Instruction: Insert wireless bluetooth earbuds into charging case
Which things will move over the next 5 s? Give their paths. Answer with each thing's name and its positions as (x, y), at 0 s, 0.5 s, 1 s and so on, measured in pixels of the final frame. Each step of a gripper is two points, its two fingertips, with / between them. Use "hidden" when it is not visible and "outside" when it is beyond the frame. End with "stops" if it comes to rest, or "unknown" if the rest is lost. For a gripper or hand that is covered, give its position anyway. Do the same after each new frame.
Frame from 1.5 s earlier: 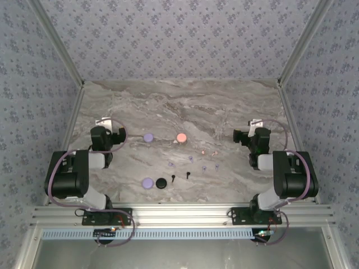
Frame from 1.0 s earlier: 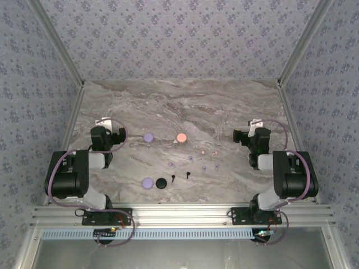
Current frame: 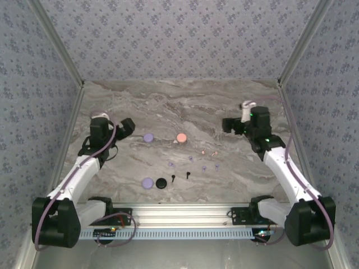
pink round charging case: (181, 138) (181, 138) (181, 138) (181, 138) (181, 138) (180, 133) (178, 131) (177, 132) (177, 132) (177, 132) (174, 133)
robot's left gripper: (114, 129)/(130, 120) (127, 138)/(141, 129) (124, 140)/(139, 130) (123, 140)/(139, 131) (124, 142)/(139, 133) (139, 136)/(150, 131) (157, 136)/(165, 132) (168, 133)/(174, 131) (173, 133)/(177, 131) (174, 129)/(176, 129) (161, 127)/(163, 129)
robot's right gripper: (227, 119)/(248, 117) (192, 143)/(202, 127) (184, 145)/(188, 129) (183, 144)/(186, 132) (182, 142)/(183, 134) (181, 134)/(184, 126) (178, 134)/(181, 124) (176, 135)/(179, 125) (176, 135)/(179, 126) (176, 138)/(182, 124) (188, 135)/(198, 119)

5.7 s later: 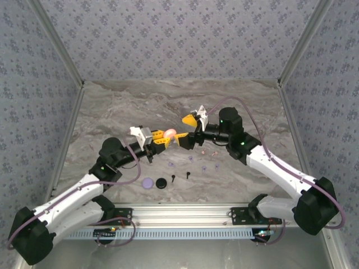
pink round charging case: (170, 134) (171, 136) (172, 138) (173, 138) (174, 139) (175, 140) (176, 141) (181, 139) (183, 137) stops
robot's left gripper: (167, 133)/(169, 136) (169, 135)/(171, 138) (169, 138)/(171, 141) (171, 139)/(172, 142) (171, 140)/(173, 143) (173, 141)/(175, 144) (174, 142)/(175, 145) (179, 140)/(180, 143) (183, 138)/(185, 141) stops
robot's right gripper: (175, 134)/(184, 119) (174, 127)/(183, 112) (192, 123)/(203, 115) (207, 143)/(217, 142) (211, 150)/(219, 148) (215, 153)/(220, 152) (216, 152)/(219, 151) (211, 126)/(214, 126) (195, 128)/(197, 127) (193, 130)/(195, 129) (190, 129)/(193, 128)

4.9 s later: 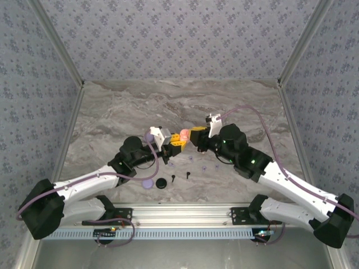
pink round charging case: (185, 136) (185, 136) (185, 136) (185, 136) (185, 137) (184, 135) (181, 134) (178, 133) stops
robot's left gripper: (184, 137)/(186, 140) (184, 136)/(185, 139) (183, 137)/(185, 140) (183, 137)/(185, 140) (184, 137)/(186, 140) (184, 136)/(186, 139) (178, 135)/(180, 138) (175, 135)/(178, 138) stops
robot's right gripper: (191, 129)/(194, 128) (189, 129)/(192, 128) (188, 130)/(191, 129) (187, 131)/(191, 130) (185, 134)/(190, 133) (195, 128)/(208, 125) (211, 143)/(222, 143) (203, 153)/(213, 152) (198, 155)/(206, 153) (194, 152)/(202, 151) (193, 149)/(201, 148)

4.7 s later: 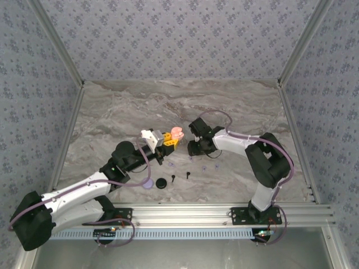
pink round charging case: (177, 133) (176, 134) (175, 135) (176, 135) (180, 135) (184, 136) (185, 135) (185, 135) (184, 134) (183, 133) (181, 130)
pink earbud: hidden hidden hidden (201, 148) (197, 140) hidden hidden hidden hidden (183, 134) hidden
robot's left gripper: (175, 135)/(177, 138) (173, 136)/(176, 139) (173, 137)/(175, 139) (173, 136)/(175, 139) (175, 137)/(177, 139) (183, 137)/(185, 139) stops
robot's right gripper: (193, 151)/(201, 150) (198, 145)/(205, 143) (198, 148)/(205, 145) (199, 148)/(202, 146) (204, 131)/(207, 131) (191, 130)/(194, 128) (184, 131)/(187, 129) (183, 131)/(186, 129) (182, 132)/(189, 128) (182, 132)/(196, 124) (180, 137)/(189, 129)

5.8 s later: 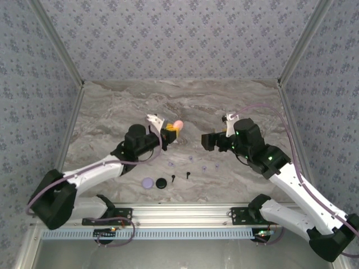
black round charging case: (161, 183) (161, 183) (161, 183) (161, 183) (161, 183) hidden hidden hidden hidden (174, 152) (176, 142)
robot's left gripper: (176, 126)/(178, 127) (177, 121)/(179, 121) (178, 122)/(181, 122) (167, 122)/(176, 121) (143, 128)/(158, 127) (124, 133)/(141, 128) (120, 135)/(137, 130) (119, 135)/(136, 130) (120, 135)/(137, 130) (143, 134)/(154, 134) (162, 135)/(168, 139)
robot's right gripper: (204, 135)/(224, 130) (210, 140)/(231, 137) (211, 143)/(232, 140) (210, 145)/(230, 142) (188, 170)/(203, 155) (161, 183)/(172, 167) (159, 186)/(169, 172) (160, 187)/(167, 177) (162, 181)/(168, 173) (175, 154)/(182, 145) (177, 143)/(184, 133)

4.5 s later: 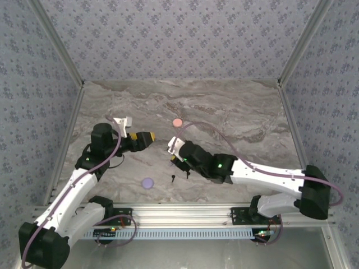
black round charging case: (174, 152) (176, 142) (177, 137) (178, 137) (178, 137) (179, 137) (178, 136) (176, 134) (177, 135) stops
robot's left gripper: (142, 134)/(153, 134) (161, 135)/(168, 139) (175, 139)/(178, 141) (178, 140)/(179, 141) (177, 139)/(179, 141) (177, 137)/(179, 140) (177, 137)/(178, 139) (175, 134)/(177, 136) (178, 138)/(180, 141) (178, 138)/(180, 141) (176, 140)/(177, 143)
robot's right gripper: (175, 154)/(181, 145) (177, 143)/(184, 133) (177, 143)/(183, 132) (177, 144)/(184, 132) (193, 142)/(208, 124) (187, 141)/(199, 127) (183, 136)/(194, 124) (182, 132)/(192, 121) (182, 126)/(193, 116) (192, 123)/(204, 115) (201, 144)/(213, 142)

